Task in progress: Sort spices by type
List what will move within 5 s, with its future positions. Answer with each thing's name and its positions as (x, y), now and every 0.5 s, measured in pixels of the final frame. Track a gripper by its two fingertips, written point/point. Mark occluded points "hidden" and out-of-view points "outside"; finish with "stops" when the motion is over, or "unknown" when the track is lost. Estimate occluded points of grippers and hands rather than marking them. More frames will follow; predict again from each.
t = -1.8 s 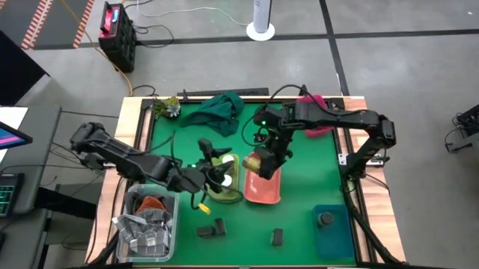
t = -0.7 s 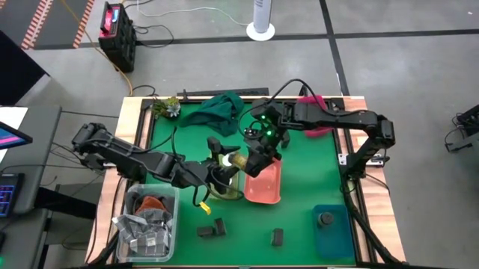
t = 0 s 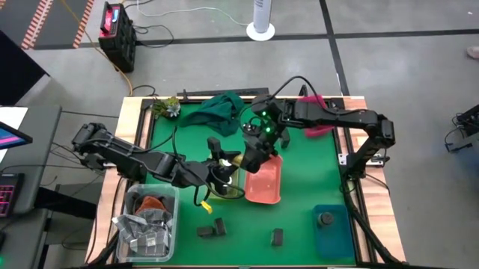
black-capped jar of yellow spice: (239, 161) (243, 167) (248, 172) (250, 176) (250, 177) (251, 175) (260, 176) (291, 209) (308, 227) (321, 239) (328, 246)
robot's left gripper: (241, 153)/(242, 163) (240, 167)/(241, 177) (247, 169)/(247, 178) (246, 177)/(246, 186) (248, 176)/(247, 185) (251, 172)/(250, 181) (249, 169)/(248, 184) (225, 145)/(228, 161) (211, 141)/(214, 155) (211, 144)/(214, 158) (209, 149)/(211, 163)
robot's right gripper: (241, 165)/(249, 169) (258, 144)/(263, 139) (264, 173)/(265, 155) (255, 184)/(253, 161) (257, 186)/(255, 162) (255, 183)/(254, 164) (262, 179)/(261, 164) (293, 212)/(292, 197) (322, 242)/(326, 228) (332, 252)/(337, 239) (326, 251)/(334, 237)

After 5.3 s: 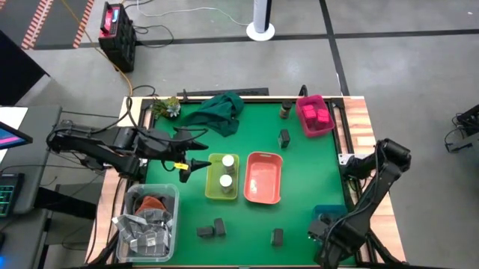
black spice tin: (277, 237) (277, 237) hidden hidden hidden hidden hidden hidden (263, 172) (262, 170) (261, 168)
robot's left gripper: (208, 148)/(211, 163) (203, 143)/(205, 157) (200, 145)/(203, 158) (194, 142)/(197, 150) (189, 131)/(192, 137) (189, 132)/(192, 137) (183, 129)/(186, 136) (190, 132)/(194, 142) (193, 134)/(197, 143) (189, 138)/(194, 150) (197, 183)/(198, 198)
robot's right gripper: (326, 255)/(334, 238) (313, 253)/(322, 235) (291, 250)/(285, 229) (291, 242)/(274, 229) (288, 243)/(270, 234) (283, 237)/(274, 230) (274, 227)/(269, 219) (257, 188)/(258, 179) (265, 173)/(265, 165) (264, 172)/(265, 160) (258, 165)/(264, 152)

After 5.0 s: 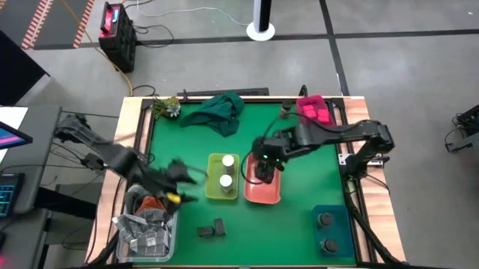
black spice tin: (205, 232) (205, 232) (205, 232) hidden hidden hidden hidden hidden (259, 178) stops
robot's left gripper: (197, 183)/(198, 198) (196, 219)/(196, 236) (200, 225)/(201, 242) (207, 222)/(205, 239) (208, 222)/(207, 238) (205, 223)/(204, 230) (207, 200)/(206, 207) (244, 176)/(244, 183) (262, 177)/(261, 184) (260, 171)/(259, 180) (258, 162)/(257, 175)
robot's right gripper: (258, 165)/(264, 152) (259, 179)/(270, 168) (262, 180)/(273, 170) (261, 180)/(272, 170) (261, 179)/(272, 169) (262, 179)/(273, 169) (268, 177)/(278, 166) (279, 176)/(290, 166) (285, 185)/(296, 176) stops

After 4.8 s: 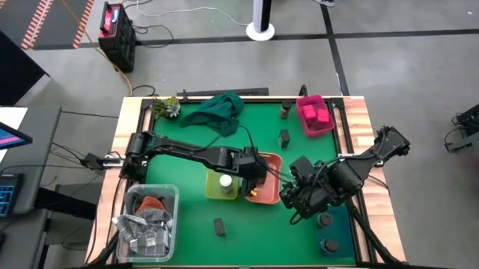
black spice tin: (219, 227) (219, 227) (219, 227) hidden hidden hidden (253, 200) (262, 186) stops
robot's left gripper: (260, 168)/(259, 180) (244, 165)/(243, 179) (219, 216)/(211, 230) (224, 226)/(215, 238) (222, 223)/(213, 231) (226, 220)/(223, 225) (251, 200)/(249, 206) (258, 188)/(256, 194) (253, 181)/(252, 189) (254, 167)/(253, 179) (246, 148)/(248, 160)
robot's right gripper: (284, 185)/(296, 176) (291, 190)/(300, 178) (290, 194)/(299, 182) (283, 193)/(293, 182) (283, 193)/(293, 182) (284, 193)/(294, 181) (290, 195)/(300, 183) (291, 193)/(301, 181) (290, 191)/(300, 179) (296, 178)/(307, 167) (292, 152)/(301, 141)

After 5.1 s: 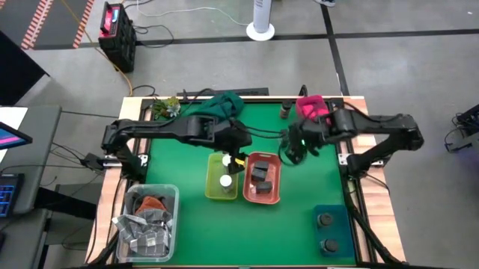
black spice tin: (284, 138) (284, 138) (284, 138) (284, 138) (284, 138) (283, 141) (279, 152) (265, 165) (265, 172) (269, 173) (270, 173)
robot's left gripper: (246, 145)/(248, 156) (231, 140)/(234, 150) (231, 141)/(235, 152) (215, 141)/(220, 151) (195, 140)/(201, 149) (184, 136)/(191, 143) (183, 133)/(189, 140) (188, 135)/(193, 142) stops
robot's right gripper: (290, 148)/(300, 138) (285, 136)/(295, 130) (281, 134)/(292, 128) (277, 139)/(292, 132) (278, 140)/(288, 135) (279, 141)/(284, 137) (278, 151)/(283, 146) (277, 162)/(285, 159) (270, 169)/(278, 166) (266, 173)/(279, 167) (276, 132)/(290, 125)

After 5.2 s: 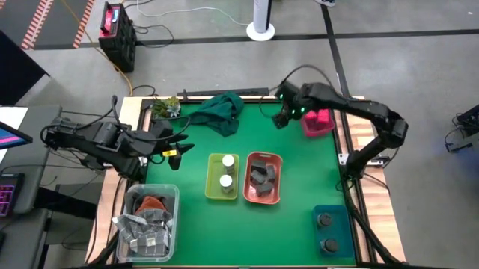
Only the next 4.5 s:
black-capped jar of brown spice: hidden (285, 110) (285, 110) (287, 115) (295, 141) (303, 167) (313, 194) (326, 219) (329, 224) (329, 225)
robot's left gripper: (189, 137)/(194, 144) (188, 130)/(194, 137) (187, 129)/(193, 135) (185, 122)/(192, 128) (218, 127)/(222, 136) (225, 113)/(227, 121) (225, 118)/(227, 125) (226, 125)/(228, 130) (226, 129)/(229, 135) (226, 128)/(229, 135)
robot's right gripper: (278, 123)/(292, 116) (279, 105)/(294, 98) (278, 110)/(292, 103) (279, 110)/(288, 105) (280, 112)/(288, 105) (288, 147)/(299, 144) (316, 187)/(327, 181) (335, 206)/(345, 198) (330, 215)/(341, 209) (328, 217)/(343, 209)

